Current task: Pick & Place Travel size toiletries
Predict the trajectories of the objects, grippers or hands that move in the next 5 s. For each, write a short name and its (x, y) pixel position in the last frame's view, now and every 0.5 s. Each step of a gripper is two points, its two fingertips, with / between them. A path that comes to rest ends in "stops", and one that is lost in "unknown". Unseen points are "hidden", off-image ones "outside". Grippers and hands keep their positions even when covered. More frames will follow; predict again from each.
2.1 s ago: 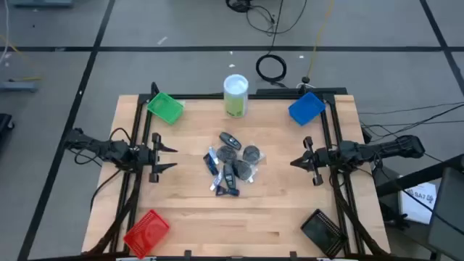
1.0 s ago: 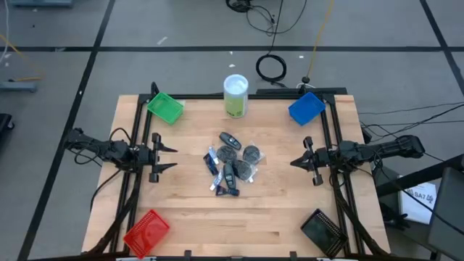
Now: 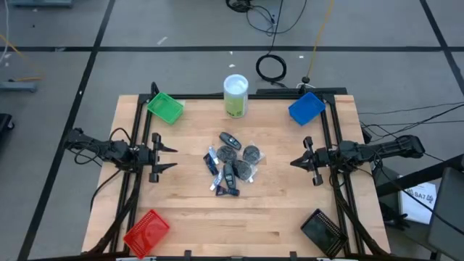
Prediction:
robot's right gripper: (290, 165)/(290, 165) (290, 165)/(290, 165) (290, 165)/(290, 165) (290, 165)/(290, 165) (290, 165)/(290, 165) (290, 165)/(290, 165) (290, 164)/(290, 164) (296, 159)/(296, 159) (292, 156)/(292, 154) (265, 162)/(266, 151) (248, 163)/(252, 155)

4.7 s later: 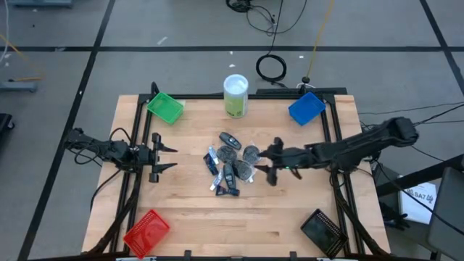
wrapped round dark pad: (242, 170) (242, 170) (242, 170) (242, 170) (242, 170) (240, 170) (246, 178) (260, 191) (291, 219) (312, 228) (321, 231)
robot's right gripper: (253, 164)/(256, 155) (248, 164)/(252, 157) (248, 169)/(251, 161) (250, 170)/(254, 162) (243, 175)/(246, 168) (244, 172)/(245, 169) (245, 172)/(245, 171) (268, 193)/(268, 193) (304, 220)/(304, 220) (328, 233)/(328, 232) (332, 229)/(333, 227)

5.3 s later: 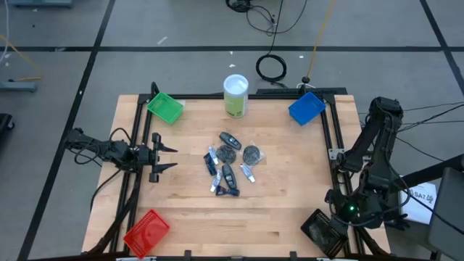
wrapped round dark pad: (252, 154) (252, 154) (252, 154) (252, 154) (252, 154) (251, 154) (251, 154) (250, 153) (253, 153) (257, 154) (261, 154)
robot's right gripper: (331, 229)/(332, 226) (316, 219)/(316, 215) (283, 196)/(283, 190) (250, 174)/(252, 160) (254, 150)/(256, 138) (255, 163)/(255, 150) (251, 167)/(251, 156) (251, 161)/(251, 157) (247, 158)/(247, 158) (253, 162)/(253, 162) (260, 162)/(260, 162)

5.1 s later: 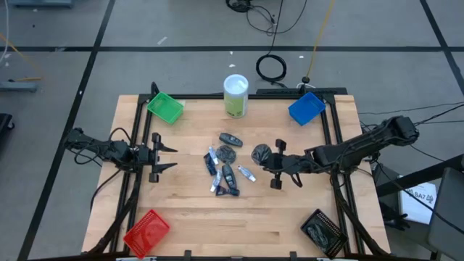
wrapped round dark pad: (262, 154) (258, 153) (252, 153) (255, 163) (265, 181) (288, 213) (311, 230) (320, 231) stops
robot's right gripper: (259, 162)/(259, 162) (256, 158)/(256, 158) (251, 158)/(251, 158) (255, 171)/(255, 171) (268, 190)/(268, 190) (292, 226)/(292, 226) (313, 239)/(313, 239) (323, 246)/(323, 246) (321, 234)/(321, 233) (318, 234)/(320, 232) (316, 239)/(318, 238)

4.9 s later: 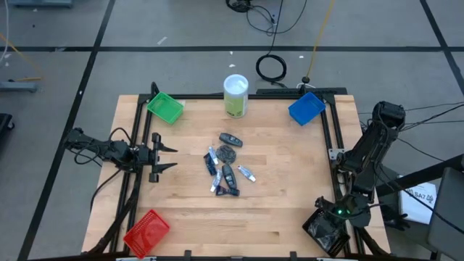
robot's right gripper: (317, 239)/(320, 238) (306, 235)/(306, 234) (284, 212)/(281, 206) (265, 175)/(265, 168) (257, 156)/(259, 150) (244, 157)/(246, 149) (229, 158)/(232, 147) (230, 160)/(232, 149) (230, 162)/(232, 151) (231, 160)/(232, 154) (231, 159)/(232, 157)

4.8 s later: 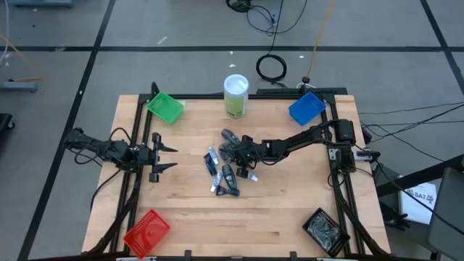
wrapped round dark pad: (228, 152) (229, 152) (229, 153) (230, 153) (230, 154) (231, 153) (231, 152) (234, 151) (239, 150) (243, 149) (249, 146)
robot's right gripper: (231, 159)/(232, 155) (231, 159)/(231, 159) (231, 160)/(231, 160) (231, 160)/(231, 160) (231, 160)/(231, 160) (233, 160)/(233, 160) (233, 158)/(233, 158) (235, 157)/(235, 157) (239, 155)/(239, 155) (246, 155)/(246, 155) (251, 153)/(251, 153)

